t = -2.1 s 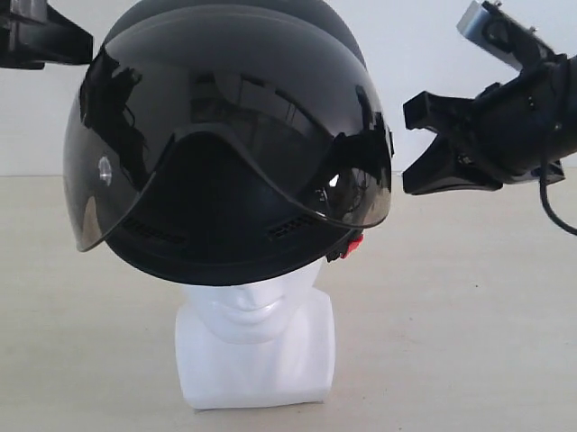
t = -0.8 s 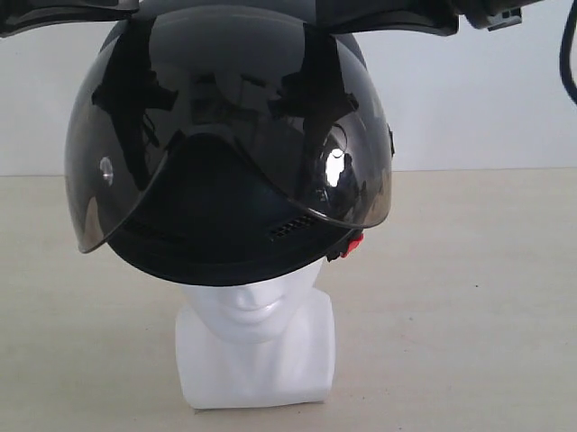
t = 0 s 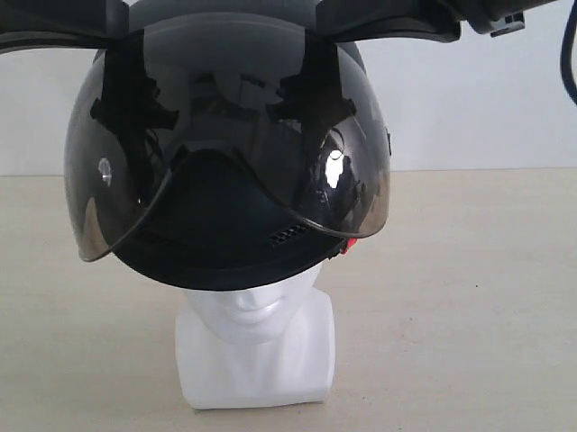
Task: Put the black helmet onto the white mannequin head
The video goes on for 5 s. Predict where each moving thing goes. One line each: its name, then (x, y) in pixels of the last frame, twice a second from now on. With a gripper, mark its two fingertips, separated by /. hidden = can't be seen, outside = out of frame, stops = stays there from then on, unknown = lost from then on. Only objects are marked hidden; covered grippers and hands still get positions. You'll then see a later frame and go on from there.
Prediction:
black helmet with tinted visor: (228, 145) (231, 149) (221, 151) (220, 157) (221, 167) (220, 172) (220, 173) (218, 171) (224, 170) stops
left gripper: (126, 23)/(81, 0) (119, 39)/(68, 0) (116, 32)/(60, 0) (116, 60)/(46, 0) (114, 121)/(12, 15) (115, 165)/(0, 48) (115, 177)/(0, 60) (113, 213)/(0, 95) (100, 188)/(0, 86) (12, 151)/(0, 90) outside
right gripper: (318, 23)/(368, 0) (324, 31)/(379, 0) (347, 74)/(405, 0) (348, 98)/(404, 5) (342, 113)/(397, 9) (342, 127)/(399, 27) (343, 133)/(400, 34) (354, 192)/(392, 115) (368, 172)/(409, 103) (419, 169)/(453, 115) (459, 176)/(472, 140)

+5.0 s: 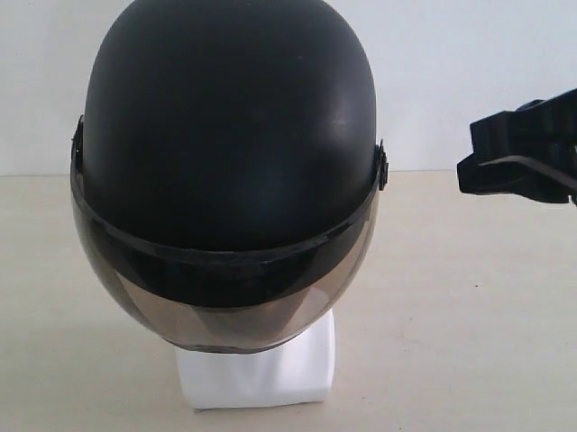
black helmet with tinted visor: (228, 170) (228, 170) (228, 170) (231, 169) (236, 168) (242, 167) (236, 168) stops
left gripper: outside outside (9, 156)/(3, 131) (28, 162)/(19, 134) (60, 173)/(45, 138) (92, 184)/(72, 141) (27, 164)/(0, 126) (31, 199)/(0, 158) (54, 217)/(0, 162) outside outside
right gripper: (459, 176)/(472, 140) (575, 171)/(573, 135) (489, 203)/(491, 167) (447, 204)/(448, 168) (436, 184)/(431, 148) (424, 164)/(415, 129) (439, 174)/(439, 146) (451, 203)/(455, 183) (454, 224)/(453, 210) (452, 242)/(453, 226) (453, 214)/(453, 196)

